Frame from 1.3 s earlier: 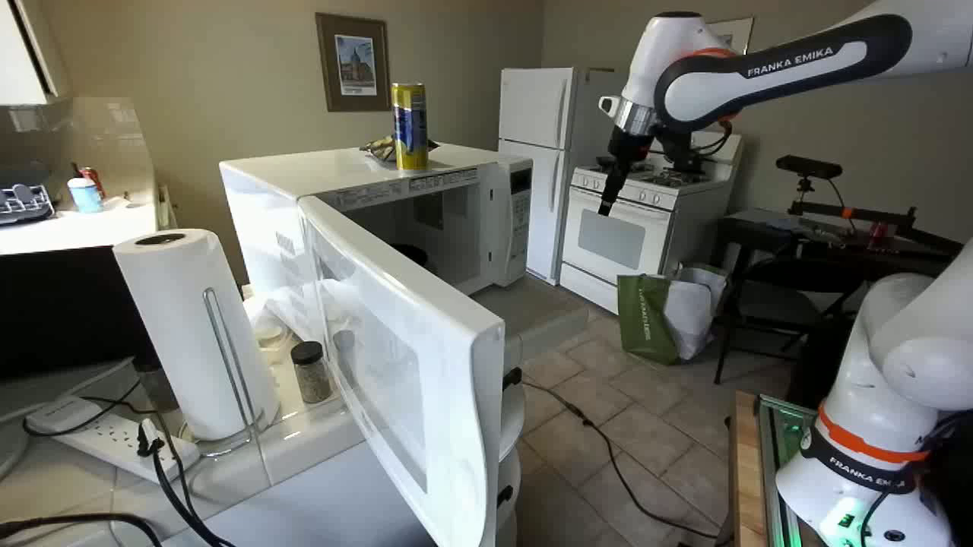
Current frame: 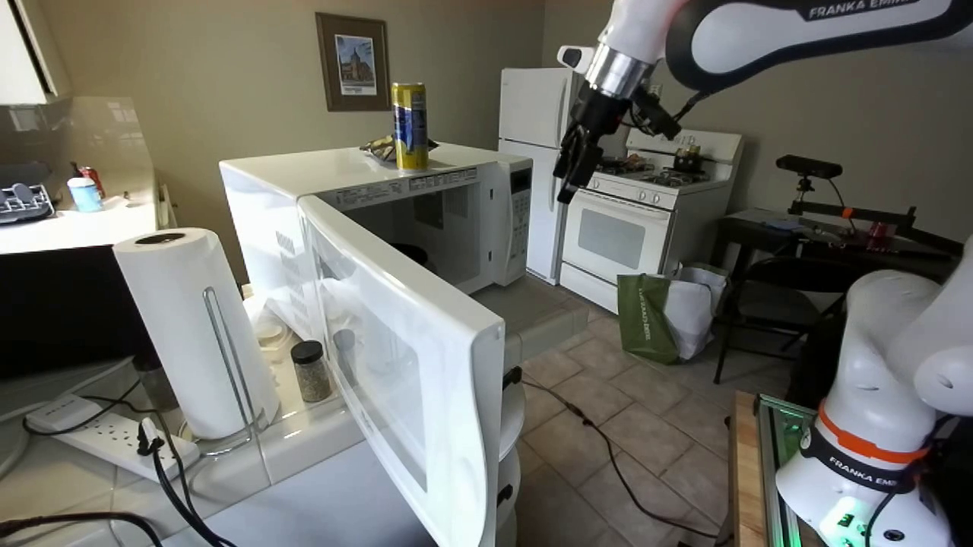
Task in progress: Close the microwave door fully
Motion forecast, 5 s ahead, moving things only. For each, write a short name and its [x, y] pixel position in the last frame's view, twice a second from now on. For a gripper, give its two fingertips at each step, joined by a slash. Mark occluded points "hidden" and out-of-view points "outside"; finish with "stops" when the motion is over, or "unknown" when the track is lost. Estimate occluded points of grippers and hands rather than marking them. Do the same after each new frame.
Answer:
white microwave door: [403, 354] [403, 354] [403, 354] [403, 354] [403, 354] [403, 354] [403, 354] [403, 354] [411, 351] [432, 338] [448, 316]
gripper: [557, 177]/[562, 201] [512, 157]/[537, 182] [441, 176]/[485, 209] [393, 186]/[427, 211] [366, 240]/[371, 244] [361, 244]/[362, 244] [354, 270]/[355, 270] [367, 311]/[368, 311] [420, 318]/[421, 319] [458, 297]/[458, 297] [499, 262]/[500, 262]

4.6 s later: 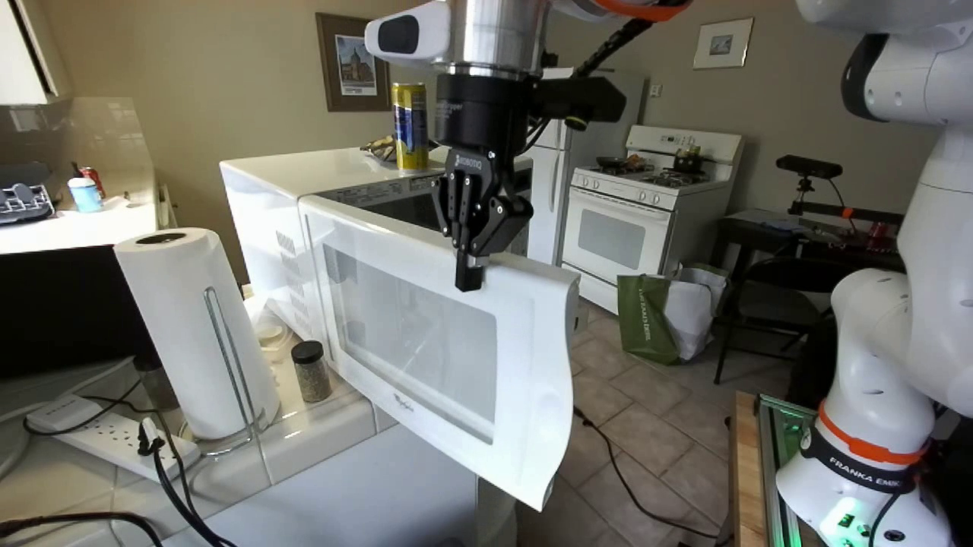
white microwave door: [436, 334] [451, 312] [452, 291] [446, 276] [431, 265] [416, 259] [425, 261] [416, 258] [411, 256] stops
gripper: [466, 288]/[467, 288] [505, 259]/[506, 260] [543, 234]/[543, 234] [573, 199]/[573, 200] [547, 216]/[547, 216] [531, 221]/[531, 221] [530, 215]/[530, 215] [519, 207]/[519, 207] [508, 206]/[507, 207] [511, 235]/[511, 236] [553, 211]/[547, 216]

